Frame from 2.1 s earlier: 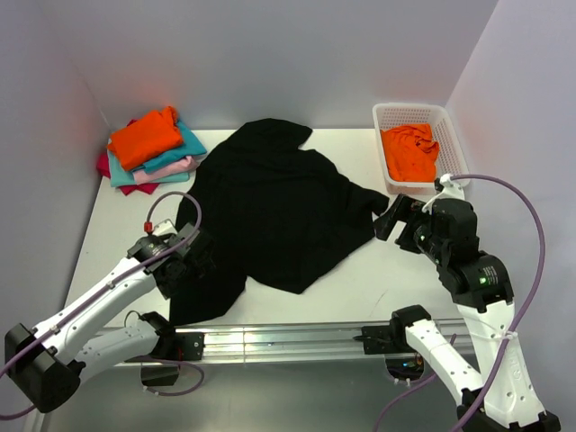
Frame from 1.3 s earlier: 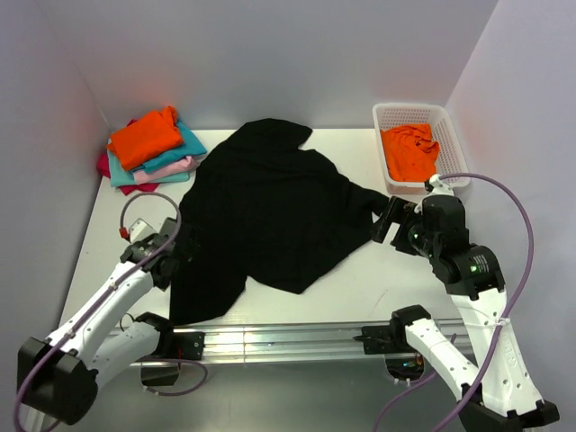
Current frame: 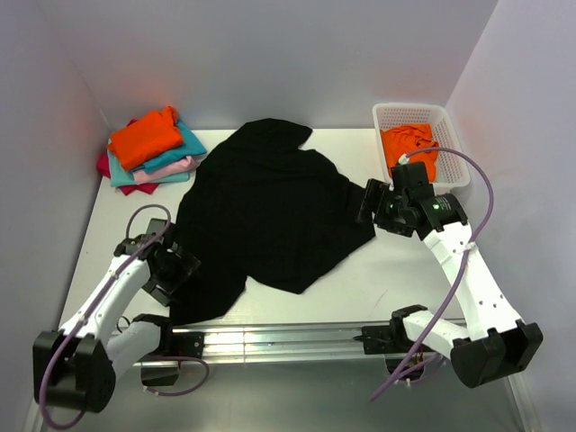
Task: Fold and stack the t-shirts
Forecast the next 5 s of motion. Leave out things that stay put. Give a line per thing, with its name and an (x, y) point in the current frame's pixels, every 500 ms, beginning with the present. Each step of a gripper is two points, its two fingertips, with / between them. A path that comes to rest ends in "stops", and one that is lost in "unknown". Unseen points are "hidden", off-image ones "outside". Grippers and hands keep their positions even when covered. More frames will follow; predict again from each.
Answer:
black t-shirt: (264, 219) (264, 219) (264, 220) (264, 220) (264, 220) (264, 220) (266, 222) (269, 224) (270, 225) (270, 219) (272, 198)
robot's left gripper: (179, 301)/(199, 276) (186, 322)/(208, 297) (202, 311)/(204, 308) (204, 309)/(204, 309) (205, 308)/(205, 308) (205, 308)/(205, 308) (205, 308)/(205, 308) (205, 308)/(205, 308) (205, 308)/(205, 308) (205, 305)/(205, 305) (177, 200)/(177, 200)
robot's right gripper: (355, 219)/(385, 228) (355, 221)/(385, 230) (350, 227)/(379, 235) (292, 232)/(320, 234) (300, 244)/(319, 245) (301, 245)/(313, 246) (308, 247)/(311, 247) (317, 253)/(318, 253) (318, 248)/(321, 248) (322, 253)/(322, 253) (350, 194)/(350, 194)

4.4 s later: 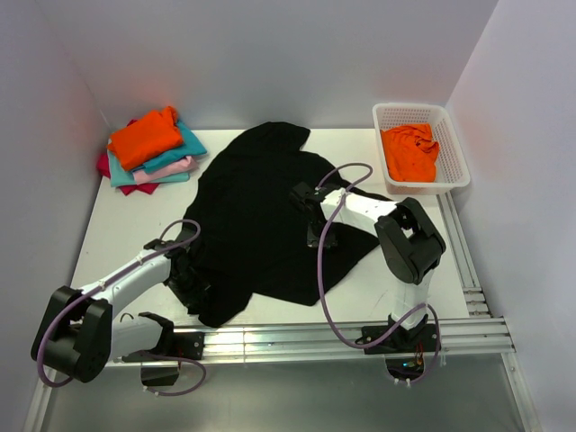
black t-shirt: (270, 225) (271, 204) (273, 193) (275, 208) (272, 151) (264, 148) (271, 190) (276, 219) (277, 234) (278, 237) (271, 239)
robot's left gripper: (205, 308)/(205, 308) (192, 212)/(192, 212) (139, 184)/(139, 184) (179, 104)/(179, 104) (149, 30)/(149, 30) (168, 169)/(168, 169) (199, 260)/(199, 260) (201, 293)/(201, 293) (197, 292)/(220, 265) (223, 204)/(230, 199) (216, 195)/(216, 195)
robot's right gripper: (322, 254)/(322, 254) (328, 202)/(328, 202) (428, 203)/(428, 203) (380, 148)/(380, 148) (402, 71)/(402, 71) (373, 184)/(373, 184) (355, 248)/(355, 248) (375, 282)/(375, 282) (368, 276)/(387, 296) (348, 203)/(348, 203) (329, 189)/(329, 189)

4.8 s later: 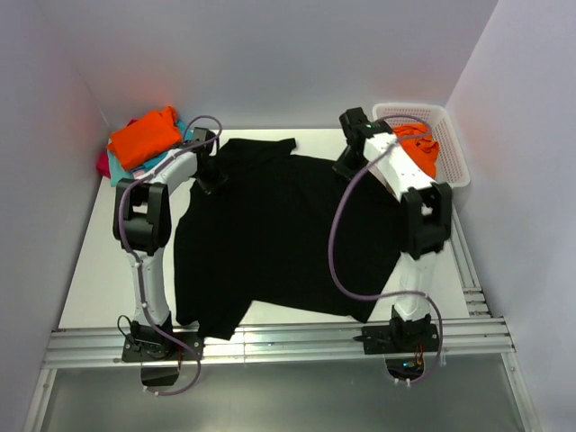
black t-shirt: (278, 237) (264, 241) (256, 245) (253, 247) (253, 247) (253, 247) (252, 244) stops
stack of folded colorful t-shirts: (149, 152) (149, 152) (149, 152) (149, 152) (149, 152) (153, 152) (140, 151) (123, 150) (129, 151) (133, 152) (134, 152)
robot's left gripper: (224, 193)/(224, 193) (200, 207)/(200, 207) (177, 223)/(179, 222) (193, 195)/(203, 187) (192, 168)/(200, 160) (195, 153)/(200, 144) (195, 160)/(200, 152) (152, 165)/(154, 156) (165, 148)/(167, 136) (165, 120)/(170, 108) (206, 184)/(214, 176)
robot's right gripper: (337, 184)/(337, 184) (317, 187)/(317, 187) (272, 179)/(274, 180) (327, 147)/(329, 148) (319, 184)/(324, 186) (319, 189)/(322, 191) (328, 194)/(330, 195) (333, 201)/(336, 202) (323, 178)/(341, 184) (327, 198)/(345, 205) (314, 170)/(330, 176)

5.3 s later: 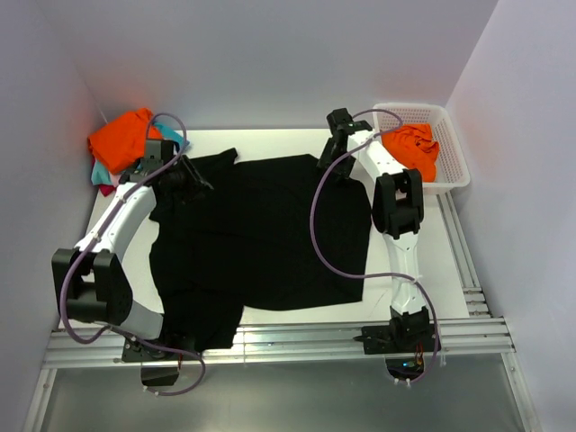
robot's left gripper: (203, 195)/(211, 188) (202, 211)/(210, 205) (202, 217)/(210, 211) (204, 221)/(211, 214) (207, 225)/(214, 219) (212, 229)/(219, 223) (211, 234)/(219, 228) (211, 239)/(218, 234) (208, 241)/(215, 236) (204, 241)/(211, 236) (200, 242)/(208, 236)
robot's right gripper: (321, 175)/(336, 182) (328, 179)/(342, 186) (334, 179)/(337, 181) (336, 178)/(341, 181) (340, 173)/(340, 173) (343, 142)/(350, 157) (342, 123)/(349, 147) (333, 141)/(345, 162) (325, 144)/(338, 163) (320, 148)/(333, 165) (323, 152)/(335, 169)

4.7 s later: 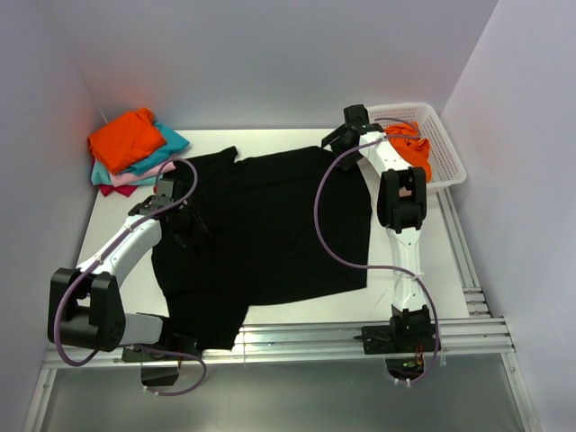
white plastic basket: (415, 149) (415, 149) (413, 149) (423, 149) stops
robot's left gripper: (202, 241)/(210, 236) (200, 242)/(208, 236) (198, 243)/(205, 238) (196, 243)/(203, 238) (194, 244)/(202, 239) (196, 192)/(202, 186) (191, 184)/(197, 179) (184, 179)/(189, 174) (188, 178)/(193, 173) (194, 178)/(199, 174) (197, 174)/(199, 173)
robot's right gripper: (321, 148)/(333, 166) (324, 154)/(335, 167) (329, 159)/(329, 159) (334, 146)/(335, 147) (349, 121)/(359, 144) (331, 166)/(331, 166) (345, 190)/(360, 200) (350, 198)/(364, 207) (349, 200)/(363, 209) (349, 205)/(364, 213) (352, 206)/(365, 213)

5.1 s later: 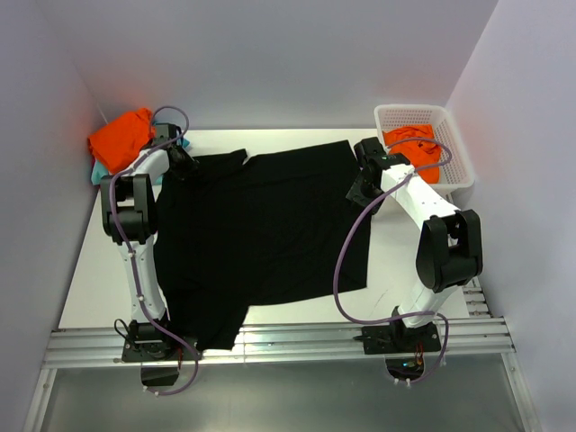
robot's left gripper: (199, 174)/(199, 174) (200, 158)/(200, 158) (189, 135)/(194, 113) (184, 120)/(199, 100) (196, 150)/(196, 150) (219, 158)/(219, 158) (214, 163)/(214, 163) (214, 162)/(214, 162) (211, 138)/(225, 120) (194, 93)/(206, 73) (185, 168)/(208, 148)
robot's right gripper: (352, 206)/(365, 213) (353, 208)/(366, 215) (351, 214)/(364, 220) (349, 231)/(362, 236) (347, 230)/(360, 235) (352, 233)/(365, 239) (352, 234)/(365, 240) (352, 234)/(365, 239) (353, 226)/(365, 231) (353, 226)/(367, 231) (348, 205)/(376, 217)

